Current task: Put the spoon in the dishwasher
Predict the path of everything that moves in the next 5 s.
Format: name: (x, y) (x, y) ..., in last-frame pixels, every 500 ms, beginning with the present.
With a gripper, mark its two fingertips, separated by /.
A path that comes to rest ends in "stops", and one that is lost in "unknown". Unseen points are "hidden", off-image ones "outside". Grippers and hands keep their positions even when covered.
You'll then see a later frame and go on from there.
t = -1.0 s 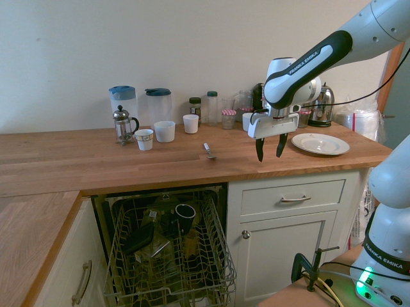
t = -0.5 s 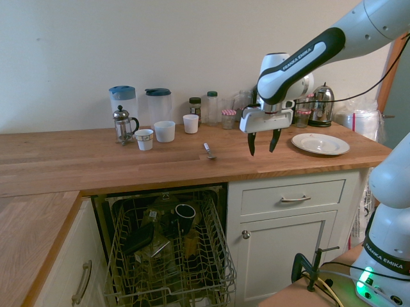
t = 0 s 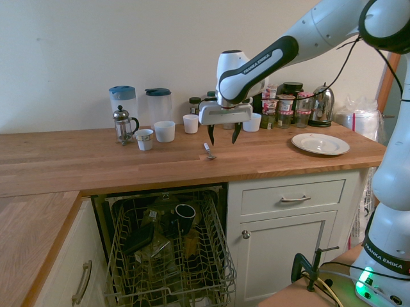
metal spoon with white handle: (209, 152) (209, 152) (209, 152) (209, 152) (209, 152) (209, 150) (209, 147) (215, 143) (219, 157) (211, 179) (210, 226)
Franka gripper with black fingers: (213, 146)/(233, 144) (203, 149)/(222, 147) (201, 154)/(220, 152) (201, 156)/(219, 154) (203, 156)/(217, 155) (205, 153)/(215, 152) (208, 149)/(212, 149) (213, 147)/(216, 147) (217, 162)/(221, 161) (209, 182)/(213, 181) (209, 229)/(212, 228)

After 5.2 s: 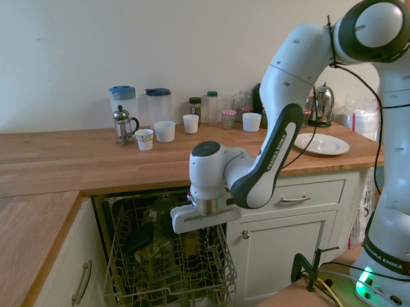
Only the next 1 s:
metal spoon with white handle: (209, 245) (202, 260) (201, 264)
Franka gripper with black fingers: (208, 248)/(212, 246) (200, 263)/(204, 262) (194, 268)/(209, 264)

